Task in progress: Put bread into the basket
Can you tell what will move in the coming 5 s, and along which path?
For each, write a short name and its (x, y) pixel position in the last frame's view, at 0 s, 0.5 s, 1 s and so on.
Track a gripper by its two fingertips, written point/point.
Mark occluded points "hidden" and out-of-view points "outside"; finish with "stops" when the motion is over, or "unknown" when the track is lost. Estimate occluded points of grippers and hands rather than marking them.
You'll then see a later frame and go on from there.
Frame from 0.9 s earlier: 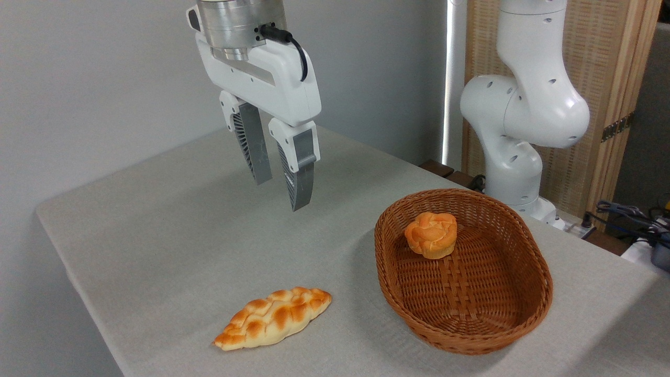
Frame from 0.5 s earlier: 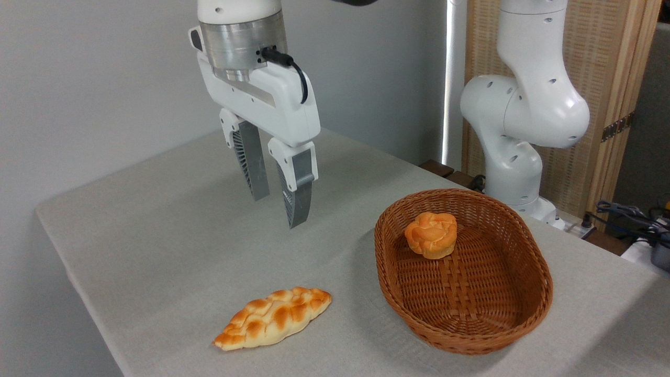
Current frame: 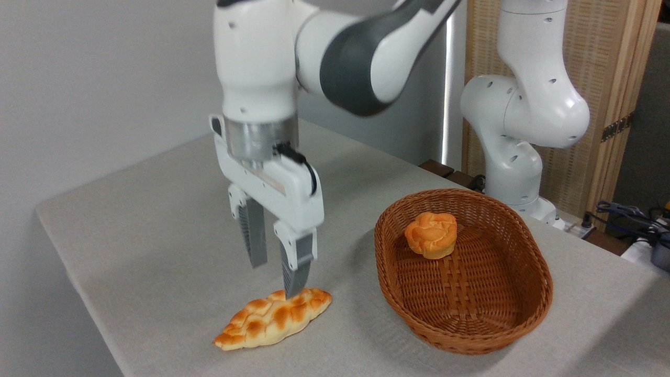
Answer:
long braided bread: (273, 318) (267, 305) (267, 300) (281, 301) (338, 289) (396, 278) (444, 269) (461, 287) (471, 298) stops
robot gripper: (259, 265)/(293, 296) (278, 295)/(308, 327) (281, 292)/(298, 313) (293, 285)/(308, 305) (348, 273)/(363, 293) (403, 262)/(418, 282) (450, 249)/(472, 280) (466, 244)/(508, 296) (377, 203)/(416, 243) (265, 177)/(302, 203) (253, 183)/(291, 204)

